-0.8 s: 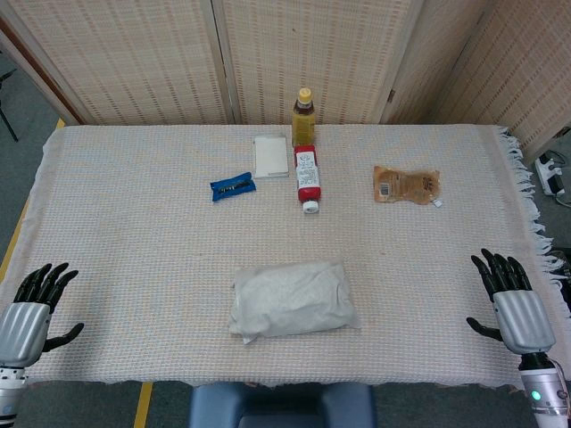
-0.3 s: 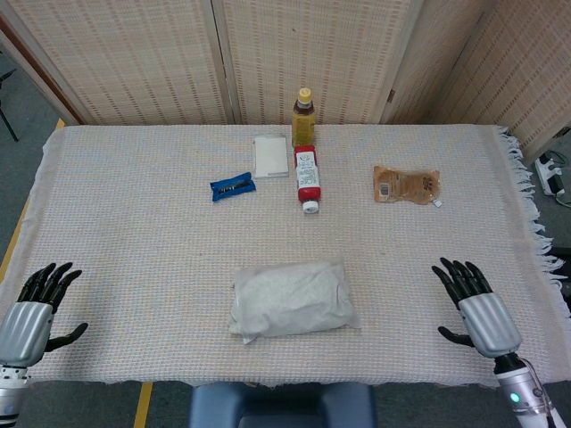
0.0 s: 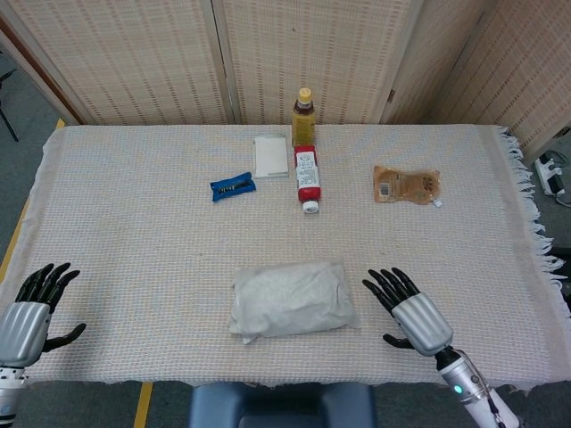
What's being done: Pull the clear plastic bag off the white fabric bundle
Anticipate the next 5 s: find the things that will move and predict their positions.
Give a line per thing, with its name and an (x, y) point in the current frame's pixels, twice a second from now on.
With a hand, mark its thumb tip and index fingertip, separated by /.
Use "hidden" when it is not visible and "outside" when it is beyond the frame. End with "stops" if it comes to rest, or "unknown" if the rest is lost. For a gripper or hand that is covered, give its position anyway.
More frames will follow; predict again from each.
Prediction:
white fabric bundle: (292, 300) (292, 300) (277, 281) (282, 267) stops
clear plastic bag: (294, 300) (294, 300) (280, 280) (285, 265) stops
left robot hand: (85, 325)/(79, 271) (84, 325)/(77, 272) (79, 323)/(71, 268) (83, 324)/(77, 270) (120, 339)/(120, 292) (184, 357)/(183, 339) (218, 348)/(217, 331) (247, 339)/(247, 323) (259, 333)/(259, 315) (265, 329)/(264, 314) (262, 325)/(259, 318)
right robot hand: (384, 336)/(363, 281) (322, 337)/(293, 293) (302, 297)/(277, 251) (315, 262)/(294, 216) (366, 290)/(352, 235) (438, 314)/(441, 253) (440, 313)/(443, 252) stops

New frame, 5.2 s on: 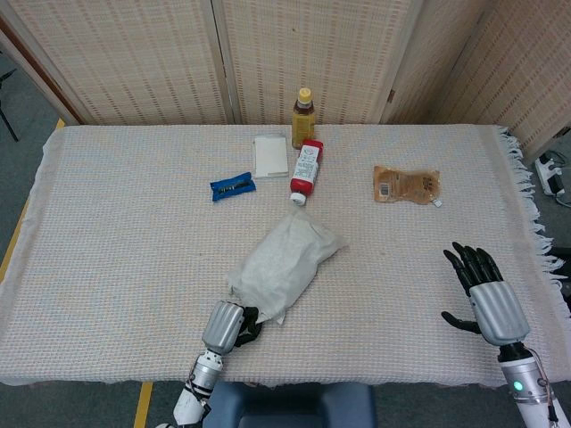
white fabric bundle: (282, 267) (281, 267) (277, 267) stops
clear plastic bag: (285, 265) (284, 265) (279, 266) (275, 266) (273, 267) (272, 267) (272, 267) (272, 267) (271, 267) (270, 266) (279, 264)
left robot hand: (261, 324)/(257, 319) (252, 320)/(246, 317) (236, 318)/(231, 315) (229, 313)/(223, 311) (225, 309)/(219, 307) (223, 307)/(217, 305) (223, 307)/(217, 305) (221, 303)/(215, 302) (220, 301)/(214, 300) (219, 300)/(213, 299) (211, 296)/(204, 294)
right robot hand: (442, 313)/(443, 251) (415, 308)/(409, 247) (377, 293)/(368, 243) (348, 277)/(346, 252) (336, 268)/(337, 256) (336, 270)/(338, 259) (340, 275)/(341, 263) (335, 271)/(336, 259) (332, 272)/(333, 259) (329, 267)/(331, 262) (341, 266)/(343, 262)

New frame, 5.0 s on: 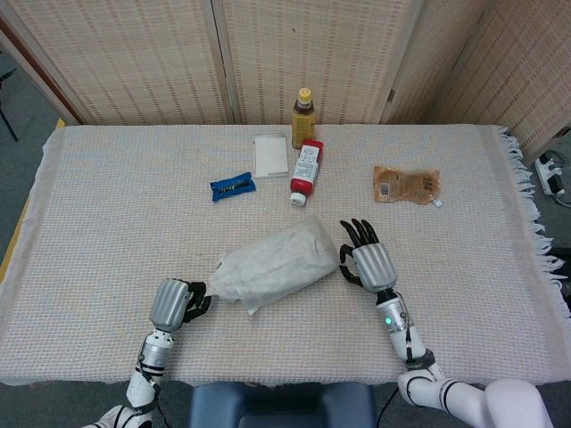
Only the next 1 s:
white fabric bundle: (273, 267) (247, 275) (225, 288)
clear plastic bag: (279, 264) (327, 256) (370, 260)
left robot hand: (211, 296)/(204, 294) (169, 285)/(161, 284) (145, 284)/(137, 284)
right robot hand: (341, 266)/(343, 262) (390, 258)/(393, 253) (434, 265)/(437, 260)

